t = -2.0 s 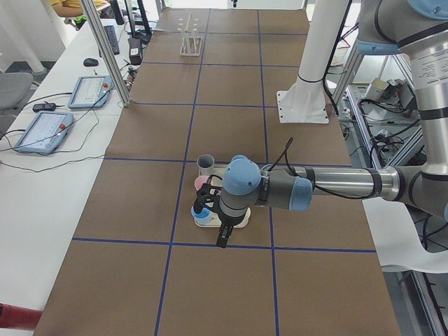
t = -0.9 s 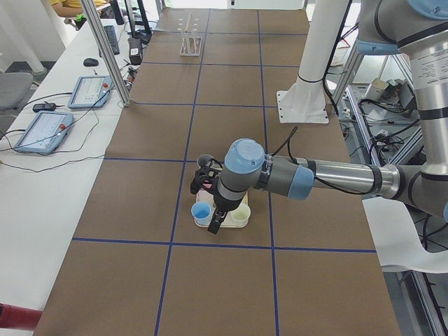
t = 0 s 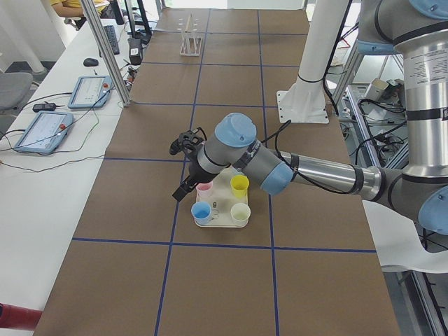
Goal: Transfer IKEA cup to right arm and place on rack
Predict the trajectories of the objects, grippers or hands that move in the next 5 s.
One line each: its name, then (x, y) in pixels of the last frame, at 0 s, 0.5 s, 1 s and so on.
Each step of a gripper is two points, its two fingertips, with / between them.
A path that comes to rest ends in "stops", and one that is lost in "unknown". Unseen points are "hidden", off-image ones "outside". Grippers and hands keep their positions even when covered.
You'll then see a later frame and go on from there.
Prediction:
light blue cup: (202, 213) (202, 213) (202, 213) (202, 213) (202, 213) (202, 213) (201, 212) (195, 202) (188, 192) (194, 146) (204, 90)
robot's left gripper: (177, 198)/(195, 181) (172, 189)/(191, 173) (177, 193)/(194, 177) (181, 213)/(196, 195) (185, 222)/(198, 204) (189, 225)/(201, 208) (194, 222)/(201, 212) (198, 214)/(199, 213) (188, 201)/(188, 201) (182, 146)/(182, 145) (200, 88)/(201, 87)
robot's right gripper: outside outside (225, 6)/(219, 3) (229, 15)/(224, 12) (231, 18)/(226, 16) (231, 18)/(226, 16) (231, 18)/(226, 16) (231, 18)/(226, 16) (227, 18)/(222, 16) (220, 24)/(210, 23) (220, 40)/(207, 38)

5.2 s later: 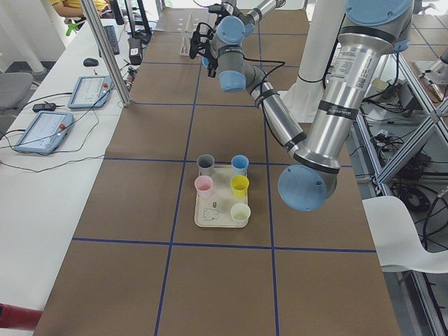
light blue cup: (209, 62) (220, 48) (222, 47) (223, 48) (223, 48) (223, 48) (223, 48) (217, 47) (209, 46) (201, 45) (192, 33)
robot's left gripper: (210, 69)/(210, 68) (223, 52)/(223, 52) (225, 52)/(225, 51) (224, 55)/(224, 55) (224, 57)/(224, 56) (224, 59)/(224, 58) (224, 59)/(225, 59) (225, 59)/(225, 58) (219, 65)/(221, 50) (210, 82)/(215, 65) (195, 114)/(206, 100)
robot's right gripper: (222, 47)/(209, 46) (231, 54)/(215, 53) (233, 56)/(218, 55) (235, 56)/(219, 54) (236, 57)/(220, 55) (237, 57)/(222, 56) (236, 57)/(222, 56) (235, 58)/(223, 57) (234, 58)/(223, 57) (220, 57)/(209, 55) (195, 40)/(186, 34)

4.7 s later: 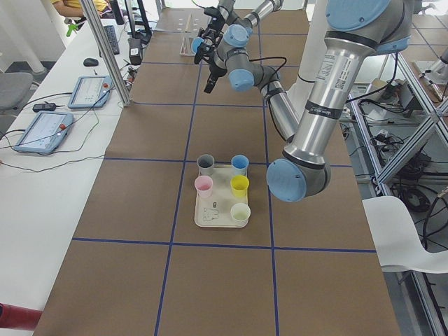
light blue cup: (198, 45) (188, 26) (178, 8) (177, 3) (179, 4) (179, 8) (179, 13) (179, 17) (179, 19) stops
robot's left gripper: (206, 91)/(213, 76) (188, 127)/(202, 114) (189, 144)/(205, 131) stops
robot's right gripper: (210, 52)/(200, 49) (189, 32)/(180, 26) (182, 4)/outside outside outside (184, 4)/(176, 4) (184, 7)/(176, 8) (184, 10)/(176, 11) (183, 13)/(175, 14) stops

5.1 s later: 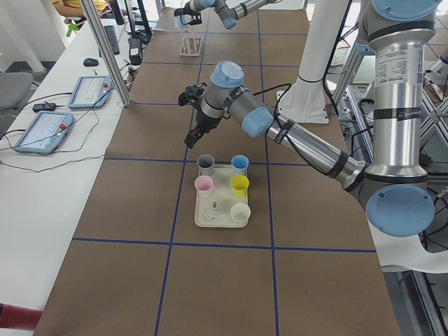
light blue cup: (178, 21) (179, 26) (180, 30) stops
pink cup: (204, 186) (204, 186) (204, 186) (204, 186) (204, 186) (204, 186) (204, 186) (203, 186) (201, 182) (199, 179) (198, 172)
robot's left gripper: (190, 147)/(205, 133) (190, 147)/(205, 133) (190, 147)/(205, 134) (192, 158)/(208, 144) (187, 183)/(201, 167) (188, 191)/(197, 173) (191, 196)/(199, 179) (195, 195)/(201, 183) (199, 191)/(200, 187) (199, 188)/(200, 187) (193, 180)/(194, 179)
robot's right gripper: (183, 14)/(175, 15) (183, 14)/(175, 15) (182, 14)/(174, 15) (183, 16)/(173, 13) (195, 24)/(183, 15) (209, 35)/(198, 27) (213, 39)/(201, 31) stops

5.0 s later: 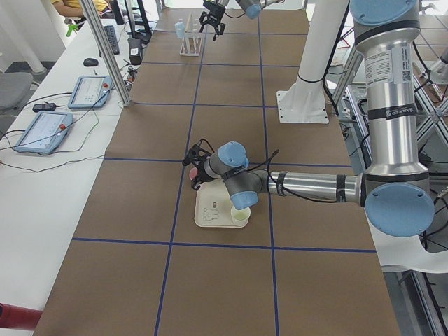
pink cup: (197, 176) (205, 129) (213, 82) (219, 56) (223, 54) (227, 54) (230, 55) (230, 56) (230, 56) (226, 55) (211, 54)
robot's left gripper: (194, 181)/(194, 181) (195, 136)/(195, 136) (210, 80)/(211, 80) (223, 62)/(223, 62) (225, 62)/(225, 62) (226, 65)/(226, 64) (228, 67)/(228, 67) (228, 69)/(228, 69) (229, 70)/(229, 68) (224, 81)/(226, 67) (215, 107)/(221, 90)
robot's right gripper: (214, 41)/(202, 33) (216, 49)/(203, 43) (225, 61)/(210, 57) (232, 66)/(216, 62) (238, 69)/(222, 65) (241, 69)/(224, 65) (241, 69)/(224, 65) (240, 69)/(224, 65) (237, 69)/(226, 66) (235, 69)/(224, 66) (219, 66)/(209, 61)

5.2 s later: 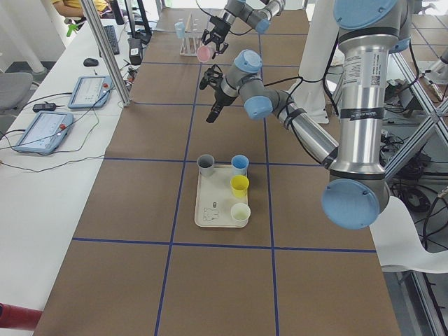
pink cup: (204, 53) (203, 25) (201, 6) (200, 8) (199, 11) (197, 15) (196, 19) (195, 21) (192, 22) stops
robot's left gripper: (208, 121)/(216, 106) (194, 146)/(207, 133) (192, 150)/(206, 137) stops
robot's right gripper: (213, 58)/(203, 52) (207, 25)/(197, 18) outside outside (200, 5)/(192, 3) (200, 11)/(192, 10) (200, 14)/(192, 12) stops

